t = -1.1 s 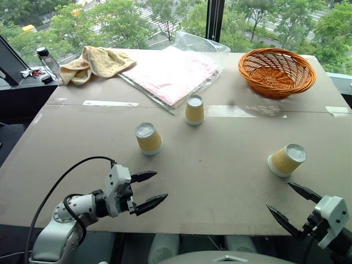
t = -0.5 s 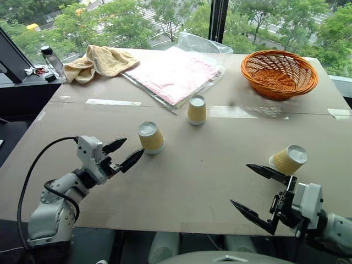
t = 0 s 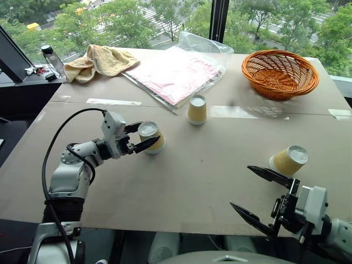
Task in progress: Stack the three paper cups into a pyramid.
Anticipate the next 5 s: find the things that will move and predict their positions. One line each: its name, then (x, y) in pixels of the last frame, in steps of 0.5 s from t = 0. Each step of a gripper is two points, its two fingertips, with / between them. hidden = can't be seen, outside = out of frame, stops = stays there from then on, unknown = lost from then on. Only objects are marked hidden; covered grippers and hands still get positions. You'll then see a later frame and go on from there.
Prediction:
yellow paper cup: (152, 137) (179, 149) (192, 144) (190, 145) (190, 145) (190, 145) (190, 145) (190, 145) (189, 145) (187, 145) (186, 145)
yellow paper cup: (288, 161) (288, 161) (288, 161) (285, 160) (284, 159) (259, 153) (220, 148) (213, 152) (212, 153) stops
yellow paper cup: (196, 110) (196, 110) (196, 110) (194, 110) (194, 110) (194, 110) (194, 110) (194, 110) (193, 110) (190, 110) (188, 109)
left gripper: (145, 122)/(161, 136) (176, 132)/(186, 148) (191, 127)/(200, 145) (190, 128)/(195, 151) (192, 135)/(194, 164) (171, 134)/(176, 158) (143, 148)/(148, 169) (139, 154)/(144, 177) (136, 151)/(142, 173) (133, 148)/(140, 168) (131, 146)/(139, 164)
right gripper: (247, 166)/(229, 202) (255, 168)/(234, 199) (271, 163)/(245, 189) (307, 141)/(272, 153) (304, 145)/(278, 150) (271, 138)/(255, 146) (226, 132)/(215, 146) (218, 132)/(207, 151) (215, 122)/(200, 144) (202, 105)/(190, 124) (190, 92)/(178, 110)

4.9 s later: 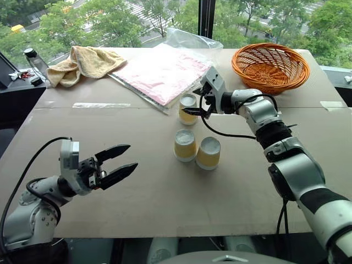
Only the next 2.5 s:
yellow paper cup: (188, 109) (193, 113) (198, 118) (204, 123) (203, 131) (202, 135)
left gripper: (131, 145)/(138, 163) (130, 147)/(136, 168) (129, 148)/(132, 173) (129, 149)/(128, 178) stops
right gripper: (193, 92)/(181, 109) (196, 95)/(184, 115) (203, 98)/(191, 120) (210, 101)/(197, 126) (206, 110)/(195, 139) (205, 112)/(195, 141)

